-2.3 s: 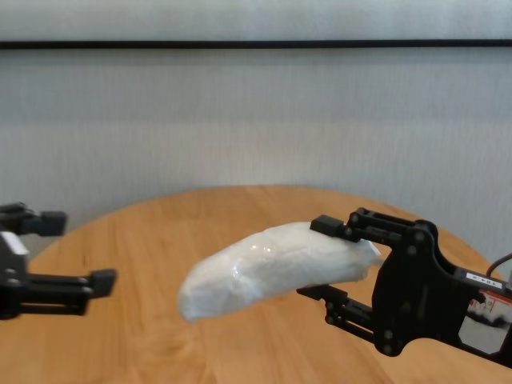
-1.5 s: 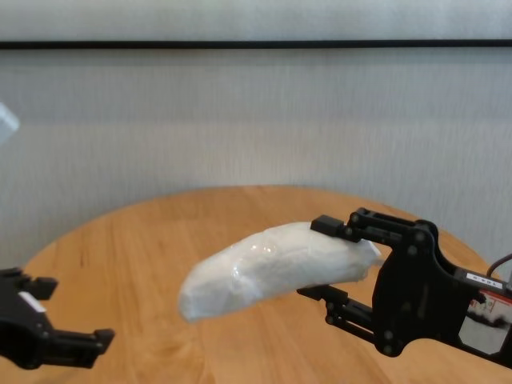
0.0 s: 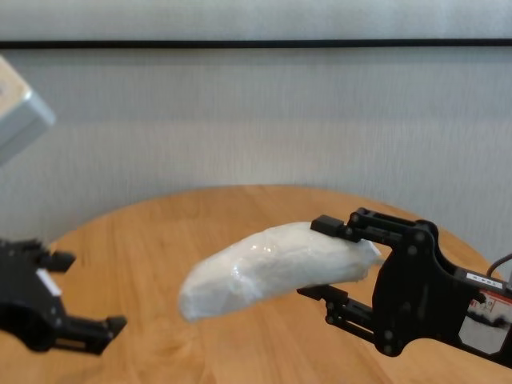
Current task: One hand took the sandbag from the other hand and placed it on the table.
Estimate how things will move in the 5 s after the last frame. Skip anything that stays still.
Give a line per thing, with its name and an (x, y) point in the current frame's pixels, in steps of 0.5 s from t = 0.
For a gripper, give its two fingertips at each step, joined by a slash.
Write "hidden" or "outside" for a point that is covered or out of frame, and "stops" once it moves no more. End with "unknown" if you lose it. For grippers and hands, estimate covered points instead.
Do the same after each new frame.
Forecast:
white sandbag: (274, 267) (275, 266) (299, 223) (350, 163) (379, 175) (393, 200) (400, 225) (402, 242) (403, 253) stops
robot's left gripper: (76, 241)/(123, 300) (106, 233)/(145, 297) stops
robot's right gripper: (299, 285)/(310, 235) (299, 283)/(310, 233) (323, 231)/(337, 185) (368, 186)/(385, 149) (393, 200)/(409, 168) (406, 226)/(421, 194) (414, 247)/(427, 215) (415, 263)/(428, 232) (416, 272)/(429, 241) (415, 274)/(427, 243) (413, 276)/(428, 240)

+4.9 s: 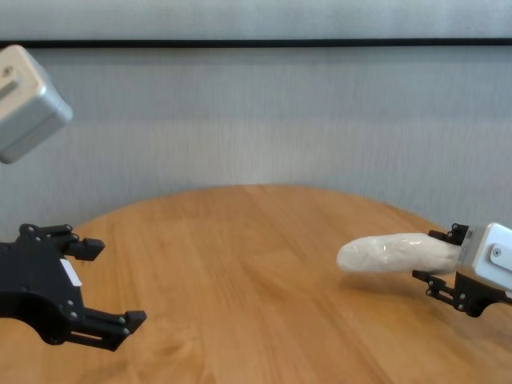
white sandbag: (400, 254) (405, 255) (404, 268) (406, 286) (406, 282) stops
robot's right gripper: (414, 275)/(427, 241) (411, 281)/(431, 233) (408, 285)/(432, 226) (401, 264)/(428, 203) (391, 240)/(429, 182) (382, 218)/(430, 168) (372, 205)/(422, 154) (360, 205)/(410, 151) (355, 209)/(405, 152) stops

